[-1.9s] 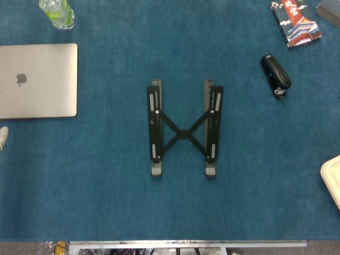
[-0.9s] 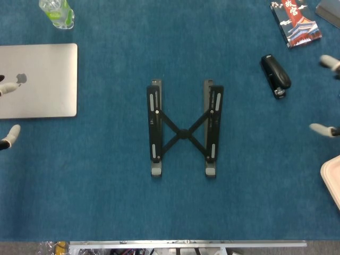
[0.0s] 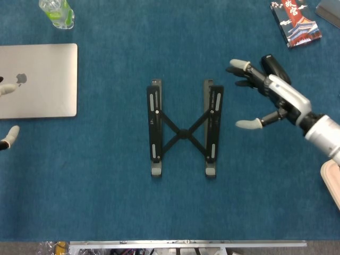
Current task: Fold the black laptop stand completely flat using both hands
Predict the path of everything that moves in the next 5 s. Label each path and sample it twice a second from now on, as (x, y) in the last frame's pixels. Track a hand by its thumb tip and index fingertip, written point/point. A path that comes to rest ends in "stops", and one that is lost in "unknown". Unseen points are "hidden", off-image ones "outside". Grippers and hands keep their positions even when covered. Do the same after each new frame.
black laptop stand: (184, 128) (184, 128) (181, 130) (180, 134) (181, 138) stops
left robot hand: (18, 126)/(16, 86) (15, 127)/(13, 88) (14, 130)/(11, 91) (22, 130)/(20, 92) (44, 139)/(47, 102) (83, 154)/(96, 119) (117, 169)/(137, 138) (137, 177)/(159, 151) (143, 176)/(165, 151) (145, 167)/(167, 141) (148, 162)/(170, 135)
right robot hand: (236, 124)/(230, 62) (215, 117)/(209, 58) (208, 132)/(194, 72) (215, 161)/(190, 95) (224, 197)/(190, 128) (228, 207)/(191, 138) (226, 208)/(190, 140) (224, 206)/(189, 139) stops

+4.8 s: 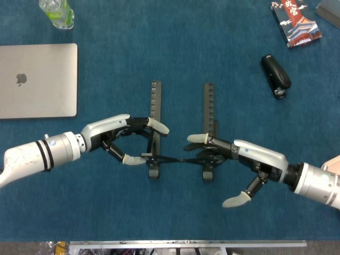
left robot hand: (147, 160)/(168, 132) (150, 166)/(172, 140) (149, 173)/(171, 148) (148, 177)/(171, 154) (150, 177)/(171, 153) (149, 175)/(170, 152) (148, 174)/(169, 150) (147, 172)/(167, 149) (147, 172)/(166, 148) (147, 169)/(167, 146) (149, 162)/(169, 138)
right robot hand: (222, 205)/(187, 139) (223, 208)/(186, 141) (225, 206)/(189, 139) (228, 198)/(195, 130) (233, 185)/(207, 118) (231, 180)/(208, 118) (230, 182)/(207, 123) (230, 189)/(206, 133) (230, 197)/(203, 142) (233, 193)/(207, 138) (239, 181)/(215, 117)

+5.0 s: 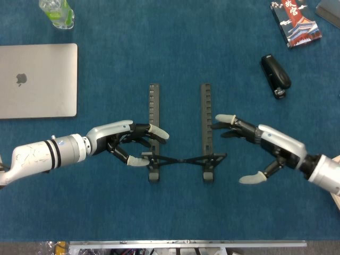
black laptop stand: (181, 140) (182, 139) (181, 136) (180, 133) stops
left robot hand: (149, 162)/(169, 138) (153, 150)/(172, 126) (151, 136)/(167, 109) (139, 118)/(155, 86) (131, 112)/(145, 76) (120, 109)/(135, 71) (100, 112)/(124, 75) (102, 122)/(129, 87) (116, 125)/(144, 91) (119, 125)/(146, 91) (126, 127)/(152, 92)
right robot hand: (239, 181)/(215, 117) (251, 171)/(231, 103) (257, 163)/(240, 93) (257, 159)/(242, 88) (256, 157)/(243, 87) (257, 154)/(242, 87) (252, 151)/(228, 97) (240, 148)/(209, 105) (233, 147)/(197, 112) (227, 145)/(189, 117) (223, 146)/(184, 122)

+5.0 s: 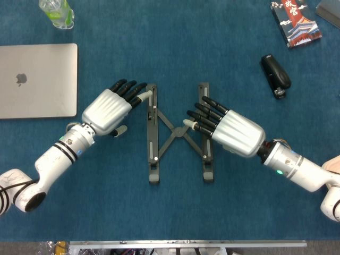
black laptop stand: (180, 132) (180, 132) (180, 132) (178, 132) (177, 132) (174, 132) (172, 133) (169, 133) (165, 133) (163, 133) (163, 134)
left robot hand: (126, 127)/(152, 92) (133, 128)/(158, 94) (137, 131)/(162, 96) (139, 132)/(164, 98) (141, 135)/(167, 100) (143, 137)/(170, 103) (146, 140)/(173, 107) (148, 142)/(175, 108) (147, 142)/(174, 109) (147, 144)/(174, 111) (148, 145)/(176, 112)
right robot hand: (223, 146)/(184, 122) (219, 147)/(181, 125) (214, 146)/(176, 124) (212, 146)/(172, 123) (210, 145)/(170, 122) (206, 144)/(166, 120) (201, 143)/(161, 119) (195, 142)/(157, 117) (190, 141)/(154, 116) (185, 139)/(154, 116) (183, 138)/(155, 116)

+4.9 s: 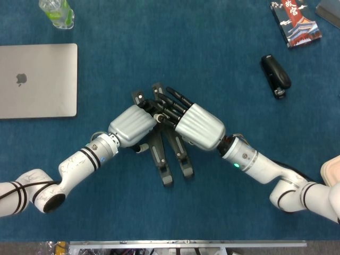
left robot hand: (148, 146)/(176, 113) (148, 143)/(175, 112) (141, 141)/(174, 114) (147, 140)/(176, 120) (150, 139)/(177, 123) (152, 141)/(180, 126) (154, 142)/(181, 127) (153, 141)/(185, 125) (152, 141)/(183, 126) (152, 141)/(181, 126) (154, 140)/(180, 127)
right robot hand: (183, 138)/(155, 116) (183, 138)/(155, 115) (190, 125)/(155, 91) (209, 109)/(183, 68) (222, 97)/(201, 53) stops

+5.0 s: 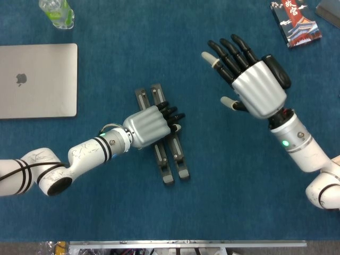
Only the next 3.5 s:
left robot hand: (154, 140)/(180, 127) (154, 139)/(179, 127) (155, 139)/(178, 127) (153, 138)/(175, 125) (151, 126)/(173, 104) (129, 97)/(150, 66) (81, 90)/(91, 49) (34, 106)/(31, 61)
right robot hand: (221, 99)/(202, 54) (221, 99)/(202, 53) (221, 99)/(202, 53) (221, 98)/(202, 51) (233, 93)/(218, 45) (263, 91)/(254, 37) (307, 96)/(312, 37) outside

